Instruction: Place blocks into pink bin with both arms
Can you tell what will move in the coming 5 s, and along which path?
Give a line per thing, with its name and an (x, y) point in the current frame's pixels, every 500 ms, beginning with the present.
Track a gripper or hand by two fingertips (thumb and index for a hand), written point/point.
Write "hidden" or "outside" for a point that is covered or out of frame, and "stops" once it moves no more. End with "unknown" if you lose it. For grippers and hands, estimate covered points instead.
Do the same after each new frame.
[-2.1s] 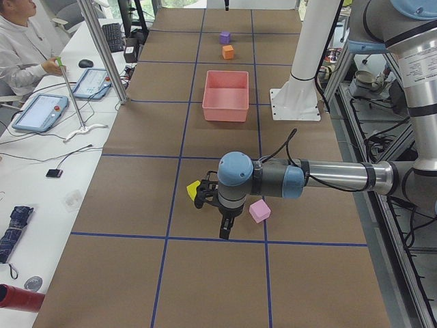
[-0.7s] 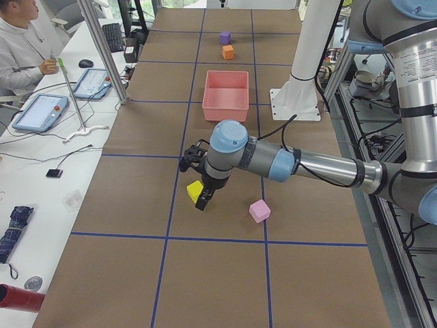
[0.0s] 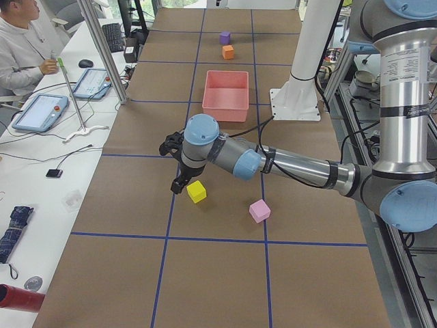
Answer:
robot's left gripper: (179, 191)/(195, 174) (178, 198)/(195, 185) (188, 192)/(203, 179) (191, 193)/(205, 181) (191, 192)/(206, 180) (192, 190)/(207, 178) (189, 194)/(203, 181) (184, 197)/(199, 185) (188, 192)/(202, 180) (188, 194)/(203, 181) (191, 194)/(205, 182)

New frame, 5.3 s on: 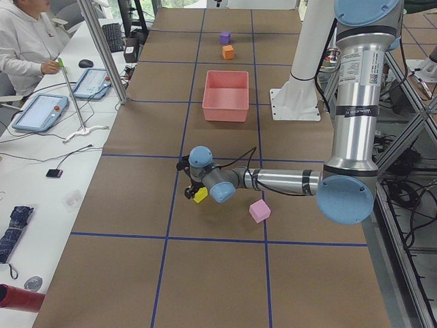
yellow block: (199, 193) (200, 167) (200, 140) (208, 118) (221, 100) (230, 89) (231, 90) (231, 91) (231, 91) (231, 91) hidden
human hand on the left: (56, 62)/(60, 66) (56, 62)/(60, 66) (56, 62)/(60, 66) (56, 62)/(60, 66) (56, 62)/(60, 66) (56, 62)/(60, 66) (56, 62)/(60, 66) (56, 62)/(60, 66) (51, 67)/(55, 70) (43, 74)/(47, 77) (39, 76)/(42, 80)
robot's left gripper: (192, 196)/(206, 185) (194, 188)/(203, 181) (193, 152)/(201, 144) (204, 112)/(209, 104) (222, 93)/(225, 85) (227, 92)/(233, 81) (224, 96)/(231, 86) (224, 97)/(231, 87) (224, 98)/(231, 87) (224, 98)/(231, 88) (213, 106)/(222, 96)
robot's right gripper: (218, 8)/(216, 2) (218, 7)/(216, 2) (217, 7)/(215, 1) (217, 7)/(214, 2) (216, 10)/(214, 4) (215, 18)/(212, 13) (218, 36)/(216, 31) (225, 50)/(223, 44) (228, 52)/(226, 45) (229, 55)/(227, 48) (229, 54)/(227, 50)

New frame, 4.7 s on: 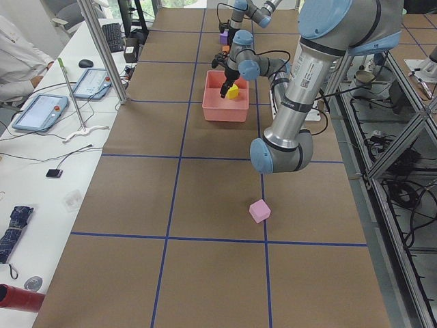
orange block: (228, 52) (224, 49) (221, 48) (218, 53) (217, 69) (217, 91) (217, 108) stops
robot's left gripper: (222, 98)/(230, 88) (208, 114)/(219, 105) (205, 147)/(219, 136) (219, 177)/(233, 165) (232, 196)/(246, 181) (240, 201)/(254, 186) (242, 207)/(257, 192) (247, 210)/(253, 190) (255, 213)/(253, 192) (262, 221)/(258, 200) (263, 217)/(257, 198)
robot's right gripper: (229, 55)/(227, 49) (228, 53)/(226, 49) (221, 49)/(220, 46) (218, 53)/(219, 49) (218, 75)/(221, 71) (222, 84)/(226, 76) (223, 72)/(225, 64) (213, 57)/(215, 50) (204, 42)/(204, 34) (201, 33)/(199, 24) (200, 31)/(197, 23)

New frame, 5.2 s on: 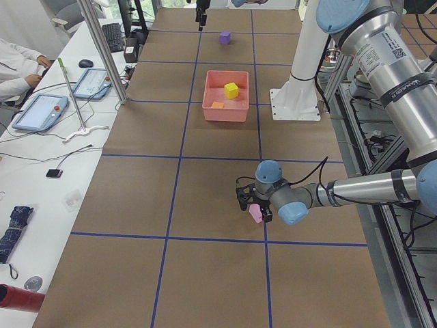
pink block: (259, 211) (259, 212) (259, 211) (261, 205) (254, 174) (235, 121) (222, 89) (222, 92) (223, 95) (224, 98) (225, 100)
robot's left gripper: (263, 219)/(257, 199) (262, 220)/(256, 201) (261, 223)/(256, 205) (262, 208)/(259, 195) (254, 175)/(252, 163) (230, 122)/(229, 112) (220, 87)/(219, 78) (220, 79)/(221, 67) (221, 77)/(221, 65) (224, 76)/(225, 64) (225, 76)/(226, 64)
robot's right gripper: (200, 31)/(197, 23) (200, 31)/(197, 23) (200, 31)/(197, 22) (200, 31)/(197, 23) (201, 31)/(198, 22) (204, 28)/(201, 21) (209, 25)/(206, 18) (219, 25)/(218, 19) (222, 25)/(224, 21) (221, 30)/(224, 25) (223, 32)/(227, 27)

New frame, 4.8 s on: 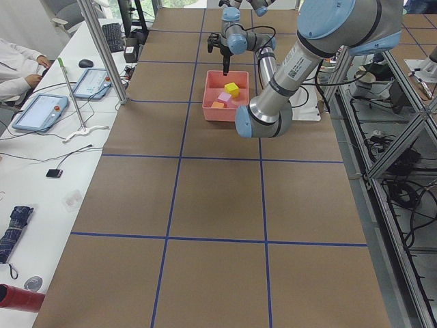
robot's left gripper: (225, 76)/(226, 64) (225, 76)/(226, 64) (225, 77)/(226, 65) (225, 77)/(226, 66) (224, 77)/(225, 66) (220, 77)/(223, 66) (210, 85)/(216, 74) (196, 108)/(206, 96) (182, 137)/(196, 125) (181, 166)/(196, 150) (185, 174)/(198, 157)
robot's right gripper: (222, 32)/(226, 27) (224, 33)/(227, 29) (224, 36)/(228, 31) (225, 38)/(228, 32) (226, 39)/(230, 33) (226, 40)/(228, 35) (222, 42)/(224, 38) (218, 44)/(219, 42) (210, 50)/(211, 47) (214, 63)/(216, 59) (220, 73)/(222, 66)

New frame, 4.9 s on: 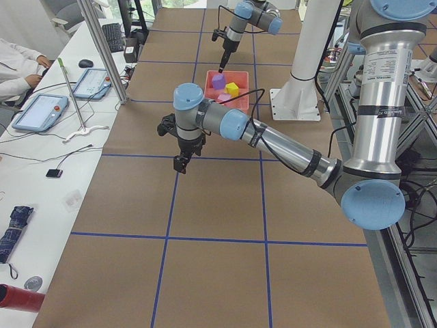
human hand on the left: (38, 76)/(42, 80) (24, 67)/(27, 72) (10, 58)/(12, 63) (3, 54)/(5, 59) (3, 54)/(5, 59) (3, 54)/(5, 59) outside outside outside outside outside
human hand on the right: (46, 65)/(51, 67) (31, 60)/(37, 62) (17, 56)/(23, 57) (10, 54)/(17, 55) (11, 54)/(17, 55) (11, 54)/(17, 55) (10, 54)/(16, 54) (9, 53)/(15, 54) stops
robot's left gripper: (184, 173)/(198, 157) (185, 182)/(198, 164) (188, 208)/(198, 188) (201, 224)/(210, 201) (203, 227)/(211, 204) (204, 228)/(210, 205) (201, 225)/(208, 202) (205, 227)/(212, 204) stops
robot's right gripper: (220, 73)/(222, 67) (208, 60)/(210, 52) (197, 34)/(197, 27) (201, 13)/(198, 6) (214, 4)/outside (222, 1)/outside stops

